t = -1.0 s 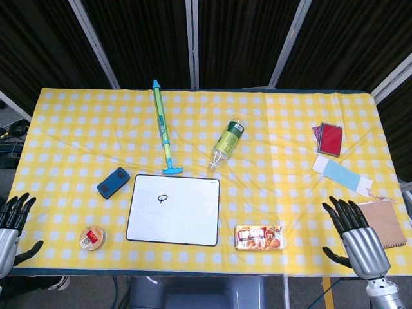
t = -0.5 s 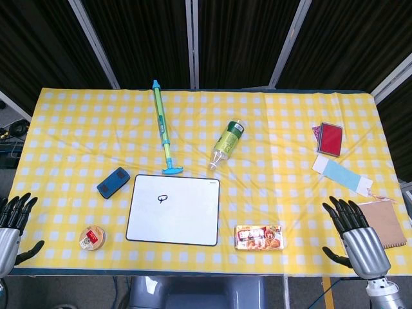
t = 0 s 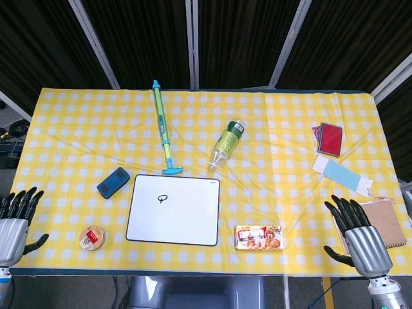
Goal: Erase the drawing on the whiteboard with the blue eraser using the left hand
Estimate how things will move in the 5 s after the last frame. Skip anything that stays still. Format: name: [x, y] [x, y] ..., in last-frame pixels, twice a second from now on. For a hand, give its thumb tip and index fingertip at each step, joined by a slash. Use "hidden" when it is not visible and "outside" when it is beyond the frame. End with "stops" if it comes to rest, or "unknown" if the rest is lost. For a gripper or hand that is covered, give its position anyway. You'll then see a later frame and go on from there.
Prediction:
blue eraser: [113, 183] [113, 183] [113, 183] [113, 183] [113, 183] [113, 183] [114, 180] [131, 169] [160, 190] [168, 201] [174, 200]
left robot hand: [47, 235]/[42, 192] [66, 212]/[62, 171] [85, 200]/[80, 166] [102, 198]/[97, 166] [116, 196]/[111, 168] [116, 195]/[111, 169] [115, 191]/[110, 168] [129, 181]/[128, 157] [154, 200]/[160, 177] [162, 210]/[170, 189] [169, 209]/[177, 188]
right robot hand: [325, 247]/[325, 203] [326, 247]/[326, 202] [326, 247]/[328, 202] [325, 248]/[327, 202] [324, 250]/[324, 205] [324, 251]/[324, 205] [326, 249]/[328, 203] [328, 248]/[331, 202] [329, 247]/[333, 201] stops

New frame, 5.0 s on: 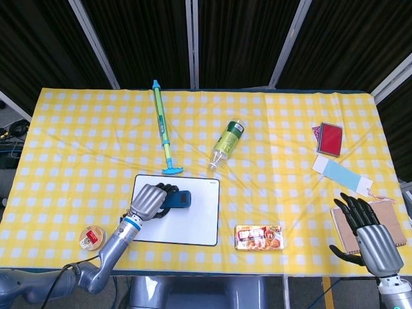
blue eraser: [174, 200] [162, 192] [174, 194] [191, 198] [184, 196] [169, 196] [173, 196] [180, 194] [169, 187] [126, 187] [121, 191]
left robot hand: [169, 209]/[177, 188] [158, 201]/[165, 181] [169, 203]/[177, 183] [185, 207]/[194, 187] [178, 205]/[187, 185] [163, 205]/[171, 185] [167, 205]/[174, 185] [174, 203]/[182, 182] [162, 196]/[171, 176] [120, 196]/[127, 176] [107, 207]/[118, 170]
right robot hand: [330, 246]/[335, 200] [329, 247]/[333, 200] [331, 245]/[336, 199] [334, 243]/[340, 196] [332, 243]/[336, 198] [329, 245]/[332, 200] [329, 245]/[332, 199] [330, 244]/[334, 198] [330, 244]/[334, 198] [327, 247]/[329, 201] [324, 248]/[325, 203]

